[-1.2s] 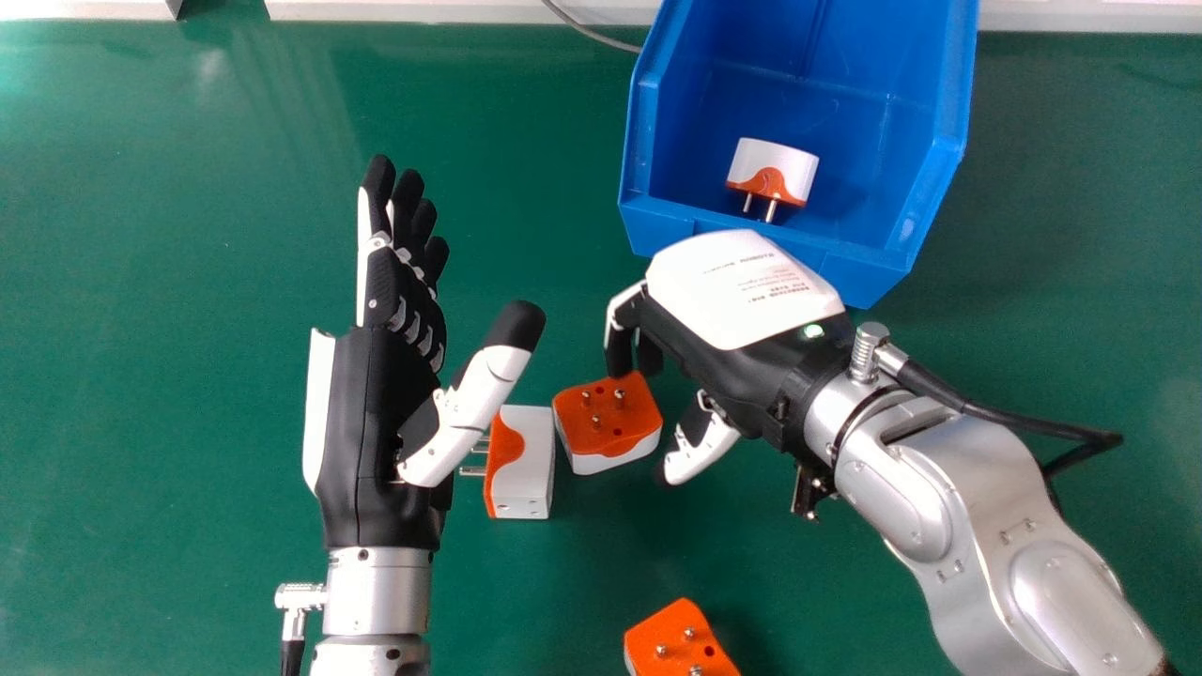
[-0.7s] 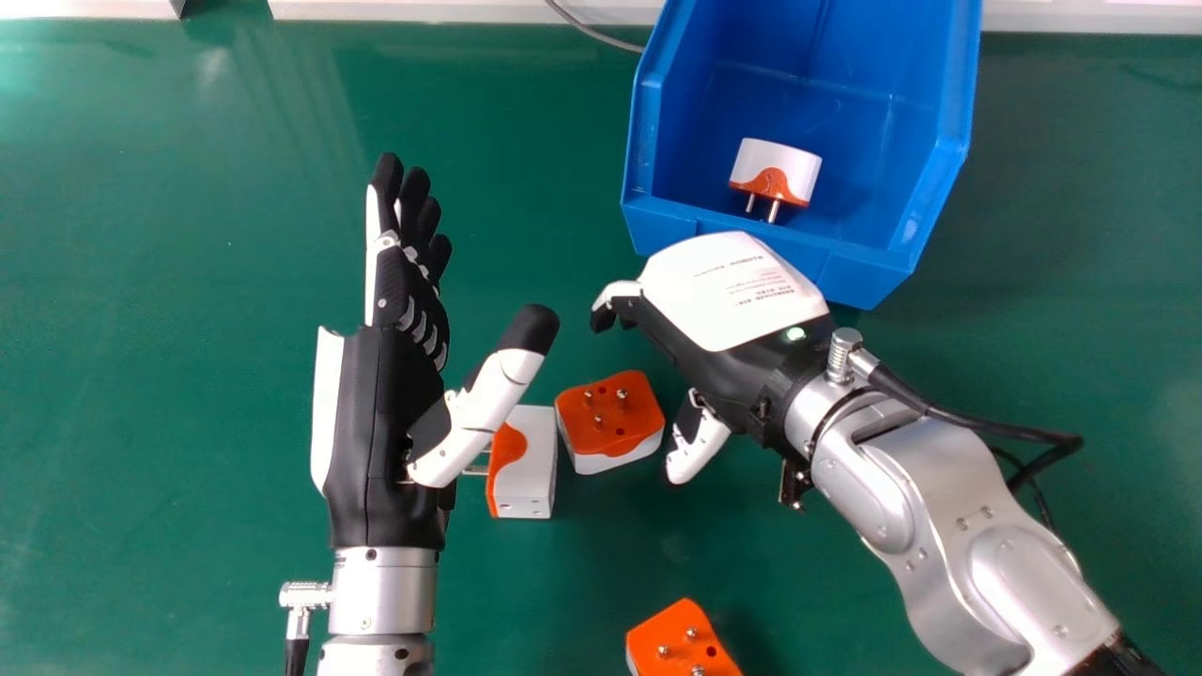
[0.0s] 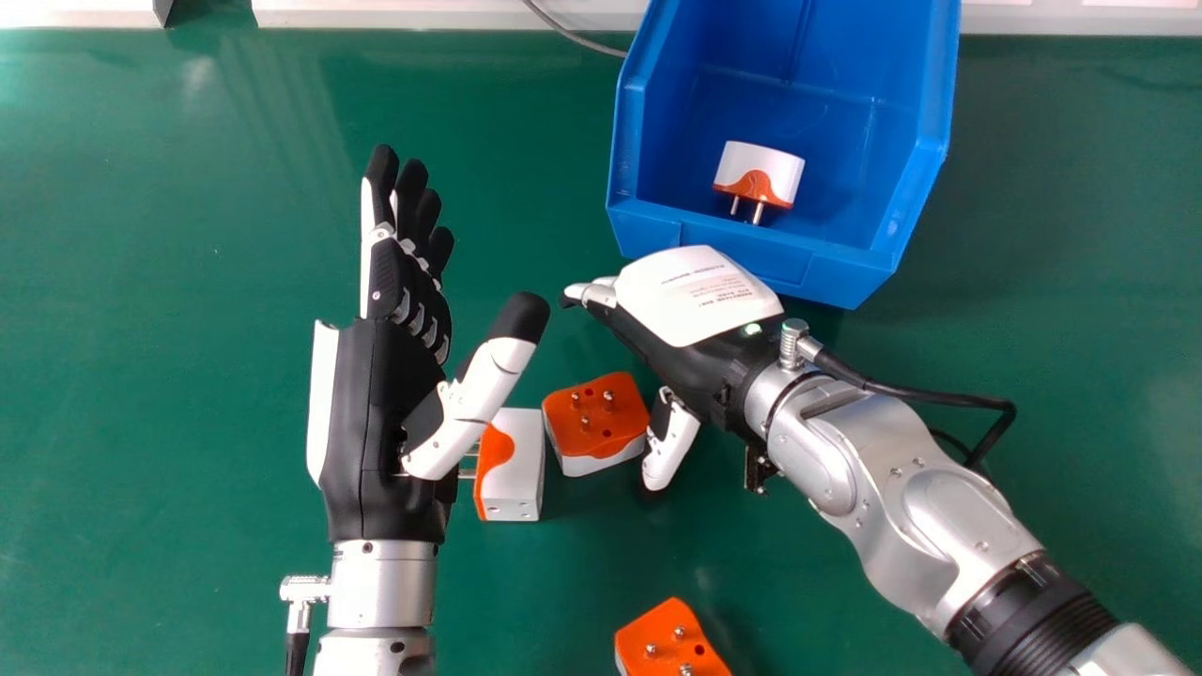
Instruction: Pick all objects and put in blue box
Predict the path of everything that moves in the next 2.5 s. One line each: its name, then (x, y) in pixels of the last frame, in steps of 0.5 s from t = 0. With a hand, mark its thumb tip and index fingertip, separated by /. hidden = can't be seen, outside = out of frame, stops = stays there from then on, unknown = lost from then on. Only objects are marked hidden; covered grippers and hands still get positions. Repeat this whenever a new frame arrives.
right robot hand: (644, 494)/(567, 302) (637, 498)/(567, 290) (624, 503)/(562, 289) (516, 548)/(481, 344) (515, 537)/(477, 362) (507, 515)/(488, 359)

